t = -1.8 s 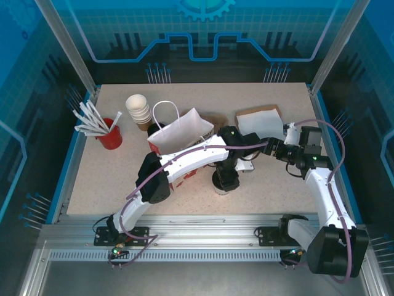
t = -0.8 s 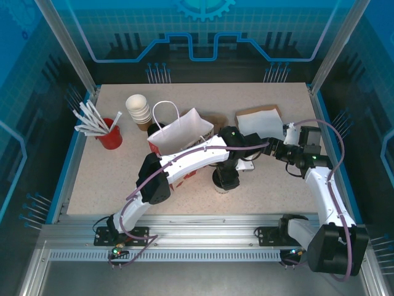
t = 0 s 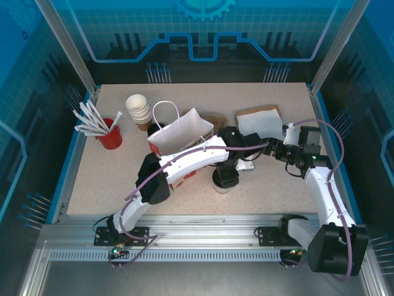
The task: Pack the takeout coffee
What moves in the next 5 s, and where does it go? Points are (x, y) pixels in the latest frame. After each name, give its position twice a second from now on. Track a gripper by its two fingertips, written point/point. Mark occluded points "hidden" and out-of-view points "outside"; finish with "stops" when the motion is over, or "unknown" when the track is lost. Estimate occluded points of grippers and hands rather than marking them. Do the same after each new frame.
white coffee cup with black lid: (222, 182) (232, 165) (231, 146) (183, 117) (179, 125) (174, 134) (172, 139) (170, 143) (169, 146) stops
robot's left gripper: (221, 170)/(226, 184) (224, 163)/(229, 177) (220, 131)/(227, 147) (163, 111)/(176, 123) (154, 121)/(167, 131) (161, 127)/(173, 137) (164, 131)/(175, 141) (164, 134)/(174, 144) (163, 136)/(174, 145) stops
robot's right gripper: (259, 144)/(271, 148) (259, 143)/(271, 147) (259, 137)/(272, 140) (229, 126)/(243, 122) (199, 122)/(210, 117) (202, 123)/(207, 120) stops

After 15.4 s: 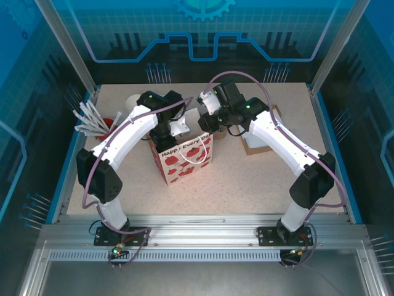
robot's left gripper: (162, 144)/(170, 155) (164, 145)/(172, 155) (165, 148)/(172, 158) (165, 148)/(172, 158) (165, 147)/(172, 157) (166, 147)/(173, 157) (166, 148)/(173, 158) (167, 149)/(173, 159) (167, 149)/(174, 159) (167, 147)/(176, 159) (167, 144)/(179, 157)

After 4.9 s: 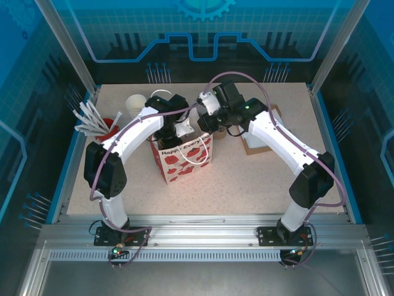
white wrapped straw: (113, 126) (113, 126) hidden hidden hidden hidden (113, 126) (113, 126) (113, 126) (113, 126) (105, 116)
robot's left gripper: (167, 144)/(178, 158) (168, 139)/(180, 153) (168, 130)/(180, 147) (168, 116)/(183, 132) (144, 112)/(165, 120) (120, 115)/(141, 111) (95, 117)/(111, 105) (100, 119)/(115, 110) (110, 114)/(124, 111) (116, 114)/(120, 113) (104, 101)/(105, 101)
robot's right gripper: (200, 125)/(202, 124) (200, 125)/(202, 124) (200, 125)/(202, 124) (199, 126)/(204, 123) (196, 115)/(212, 107) (229, 112)/(248, 107) (238, 122)/(255, 120) (231, 127)/(248, 124) (230, 126)/(246, 123) (230, 127)/(245, 124) (228, 128)/(244, 126)

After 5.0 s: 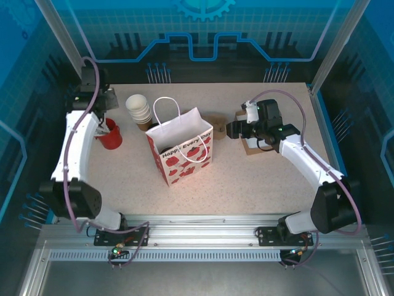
white wrapped straw: (105, 116) (137, 113) (164, 110) hidden hidden hidden hidden hidden hidden hidden hidden
white paper napkin: (262, 128) (262, 128) (262, 128) (262, 128) (262, 128) (262, 128) (262, 127) (263, 124) (266, 108) (268, 91) (265, 83)
robot's left gripper: (104, 100)/(104, 100) (112, 81)/(113, 81) (163, 104)/(163, 104) (179, 115)/(187, 116) (169, 103)/(182, 106) (170, 107)/(183, 111) (171, 109)/(184, 112) (171, 110)/(184, 113) (176, 111)/(189, 115) (208, 110)/(220, 113) (234, 98)/(246, 93)
robot's right gripper: (228, 128)/(243, 126) (231, 124)/(247, 121) (232, 128)/(249, 124) (240, 126)/(257, 124) (253, 126)/(271, 126) (253, 131)/(267, 130) (255, 130)/(263, 130) (258, 129)/(259, 128) (267, 112)/(268, 112) (272, 91)/(272, 91) (269, 83)/(269, 83)

